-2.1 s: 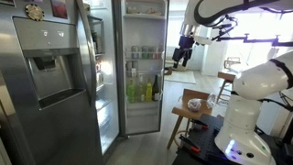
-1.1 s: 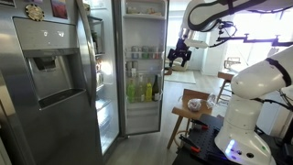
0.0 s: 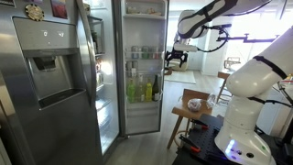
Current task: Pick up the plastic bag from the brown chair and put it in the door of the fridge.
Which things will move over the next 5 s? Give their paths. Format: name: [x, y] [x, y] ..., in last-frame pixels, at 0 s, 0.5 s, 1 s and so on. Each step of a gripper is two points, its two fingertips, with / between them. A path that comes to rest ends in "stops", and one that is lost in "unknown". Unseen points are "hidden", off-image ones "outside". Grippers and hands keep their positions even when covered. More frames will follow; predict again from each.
gripper: [179, 67]/[168, 66] [183, 69]/[171, 68] [188, 73]/[177, 73] [193, 79]/[183, 78] [199, 83]/[188, 83] [204, 89]/[194, 88] [207, 94]/[197, 94] [211, 99]/[201, 99] [209, 100]/[199, 100] [206, 100]/[196, 99] [207, 102]/[197, 102]

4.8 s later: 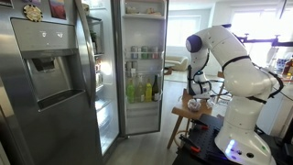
clear plastic bag with food: [199, 104] [199, 105] [198, 105] [196, 105] [196, 105] [195, 105] [194, 104] [193, 103] [189, 96] [184, 89] [174, 81]
gripper: [207, 101]/[197, 101] [206, 103]/[196, 103] [201, 101]/[192, 101] [201, 102]/[192, 101] [203, 106]/[194, 105] [201, 105]/[197, 105] [199, 104]/[199, 104] [197, 103]/[197, 103] [189, 90]/[189, 90] [184, 80]/[184, 80] [176, 73]/[176, 73]

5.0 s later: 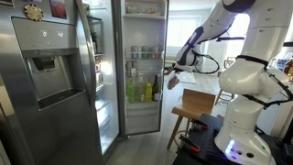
clear plastic bag with food: [174, 81] [167, 76] [163, 69] [161, 59] [162, 57] [163, 57] [163, 60] [162, 61] [162, 56] [165, 57] [161, 62]
gripper: [176, 73]/[176, 73] [168, 68]/[167, 68] [166, 62]/[165, 62] [163, 53]/[163, 53] [163, 37]/[163, 37] [165, 41]/[165, 41] [165, 54]/[165, 53] [163, 52]/[163, 52] [164, 44]/[164, 44] [167, 50]/[167, 50] [161, 55]/[161, 55]

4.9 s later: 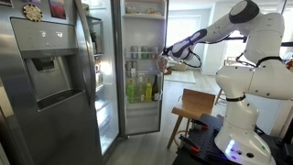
clear plastic bag with food: [163, 63] [157, 60] [157, 57] [160, 63] [162, 69] [158, 74] [153, 75] [149, 73] [147, 63] [147, 49] [145, 36]
gripper: [163, 55]/[163, 55] [156, 52]/[156, 52] [157, 46]/[157, 46] [160, 54]/[160, 54] [161, 61]/[160, 61] [158, 66]/[158, 66] [153, 69]/[153, 69] [148, 64]/[148, 64] [147, 55]/[147, 55] [147, 40]/[147, 40] [145, 22]/[145, 22]

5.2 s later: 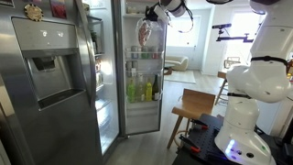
clear plastic bag with food: [145, 32] [146, 35] [144, 37] [137, 39] [133, 38] [132, 39] [131, 43] [131, 45] [132, 46] stops
gripper: [144, 21]/[144, 21] [146, 23]/[146, 23] [145, 26]/[145, 26] [137, 28]/[137, 28] [133, 27]/[133, 27] [131, 27]/[131, 27] [131, 30]/[131, 30] [131, 33]/[131, 33] [132, 33]/[130, 32] [135, 30]/[128, 26] [136, 25]/[128, 20]

